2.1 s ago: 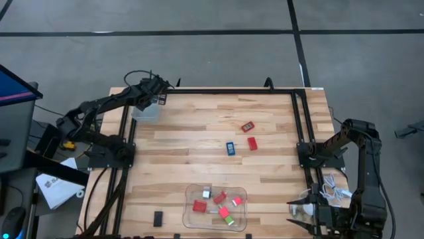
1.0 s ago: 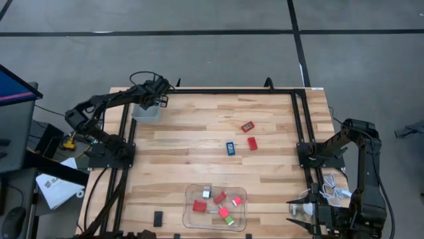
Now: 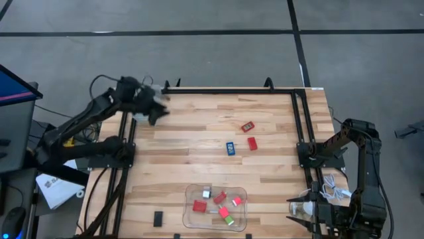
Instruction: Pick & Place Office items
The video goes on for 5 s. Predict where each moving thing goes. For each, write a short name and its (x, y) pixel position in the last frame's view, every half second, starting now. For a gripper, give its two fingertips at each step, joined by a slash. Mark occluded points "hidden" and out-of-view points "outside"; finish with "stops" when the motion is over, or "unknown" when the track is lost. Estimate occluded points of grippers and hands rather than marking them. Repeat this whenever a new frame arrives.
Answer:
robot's left gripper: (168, 108)/(171, 113) (166, 156)/(166, 163) (162, 198)/(163, 205) (151, 223)/(156, 228) (148, 224)/(156, 226) (158, 220)/(166, 220) (157, 214)/(164, 215) (162, 191)/(168, 193) (165, 168)/(171, 169) (178, 133)/(184, 135) (172, 99)/(177, 100)
robot's right gripper: (286, 216)/(286, 201) (286, 215)/(286, 200) (286, 215)/(286, 200) (284, 212)/(284, 197) (287, 216)/(287, 202) (293, 224)/(291, 209) (293, 225)/(292, 210) (293, 225)/(292, 210) (293, 225)/(291, 210) (292, 225)/(291, 210) (290, 222)/(289, 207)

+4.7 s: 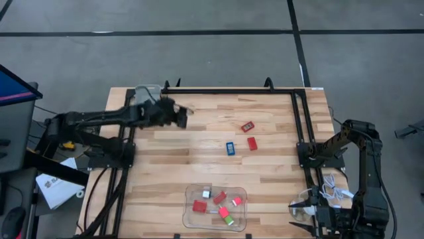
robot's left gripper: (181, 114)/(186, 116) (165, 95)/(171, 96) (147, 92)/(153, 92) (147, 99)/(153, 100) (147, 105)/(153, 106) (148, 106)/(156, 107) (156, 96)/(164, 98) (173, 110)/(171, 118) (192, 158)/(185, 172) (191, 171)/(185, 186) (179, 172)/(174, 188)
robot's right gripper: (292, 224)/(291, 209) (288, 220)/(288, 206) (284, 217)/(285, 202) (284, 215)/(285, 201) (283, 216)/(284, 202) (283, 215)/(284, 200) (289, 210)/(290, 195) (289, 176)/(291, 163) (276, 139)/(282, 128) (264, 125)/(272, 118) (261, 125)/(270, 121)

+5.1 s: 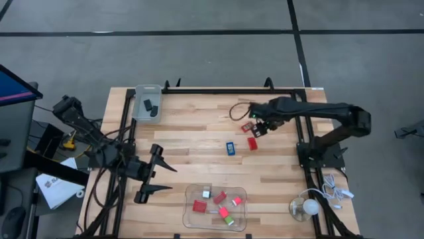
plain red stamp: (252, 143) (252, 143) (252, 143) (252, 143) hidden hidden (246, 159) (242, 178) (238, 197) (233, 201) (229, 202)
robot's left gripper: (177, 173)/(172, 189) (174, 176)/(169, 192) (175, 177)/(170, 193) (175, 177)/(170, 193) (175, 177)/(169, 193) (176, 178)/(171, 194) (189, 182)/(186, 196) (219, 195)/(215, 206) (228, 197)/(223, 207) stops
robot's right gripper: (263, 129)/(271, 125) (249, 143)/(258, 137) (250, 146)/(260, 141) (249, 147)/(260, 142) (253, 147)/(259, 144) (255, 146)/(260, 144) (247, 158)/(251, 154) (243, 185)/(244, 181) (241, 204)/(241, 198) (234, 213)/(232, 207) (230, 208)/(228, 201)

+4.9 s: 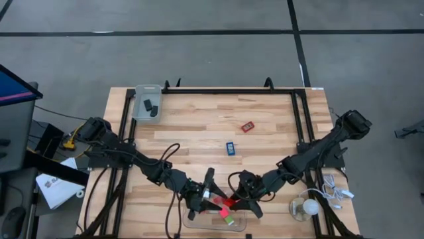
plain red stamp: (229, 202) (227, 200) (227, 200) (227, 198) (225, 188) (223, 177) (203, 131) (187, 97) hidden hidden hidden
robot's left gripper: (228, 200)/(222, 210) (228, 198)/(223, 208) (227, 201)/(225, 205) (227, 201)/(225, 204) (226, 200)/(225, 202) (224, 182)/(223, 185) (201, 125)/(202, 127) (170, 85)/(173, 86) (146, 89)/(149, 89) (150, 98)/(152, 99) (149, 95)/(158, 98)
robot's right gripper: (230, 209)/(229, 202) (229, 207)/(227, 200) (229, 207)/(227, 200) (229, 207)/(227, 200) (229, 207)/(226, 198) (235, 189)/(233, 177) (239, 190)/(239, 178) (245, 189)/(246, 177) (244, 172)/(248, 162) (244, 158)/(248, 148) (247, 141)/(253, 132)

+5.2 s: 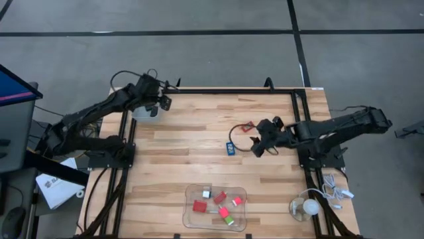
red stamp with label: (248, 127) (248, 127) (248, 127) (246, 127) (242, 126) (241, 125) (241, 125) (235, 130) (228, 135) (221, 140) (221, 140)
robot's left gripper: (158, 94)/(167, 98) (192, 124)/(194, 135) (194, 130)/(199, 141) (193, 134)/(197, 146) (191, 133)/(196, 144) (191, 133)/(196, 145) (191, 133)/(196, 145) (191, 133)/(196, 145) (191, 133)/(196, 145) (199, 141)/(203, 153) (214, 136)/(218, 149)
robot's right gripper: (250, 138)/(256, 130) (259, 136)/(262, 127) (260, 132)/(262, 123) (256, 125)/(260, 118) (241, 125)/(244, 120) (249, 121)/(251, 117) (254, 118)/(256, 116) (250, 125)/(251, 122) (225, 133)/(226, 131) (235, 122)/(237, 117) (245, 119)/(250, 109)

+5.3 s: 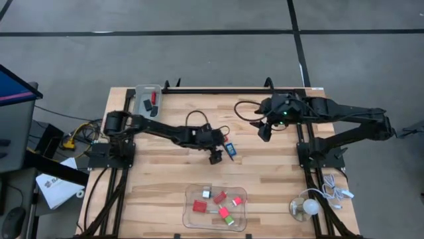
red stamp with label: (221, 140) (221, 140) (221, 140) (222, 140) (223, 141) (223, 141) (222, 140) hidden hidden (159, 101) (152, 100)
robot's left gripper: (218, 138)/(222, 150) (215, 132)/(220, 143) (215, 135)/(221, 145) (218, 138)/(224, 148) (219, 136)/(224, 147) (218, 139)/(221, 144) (216, 131)/(218, 136) (163, 110)/(168, 114) (173, 125)/(178, 129) (147, 101)/(153, 101) (149, 105)/(155, 105)
robot's right gripper: (250, 123)/(254, 112) (250, 127)/(254, 116) (249, 126)/(253, 115) (249, 131)/(252, 119) (249, 133)/(252, 121) (249, 133)/(252, 122) (250, 133)/(252, 122) (250, 136)/(252, 124) (248, 132)/(250, 121) stops

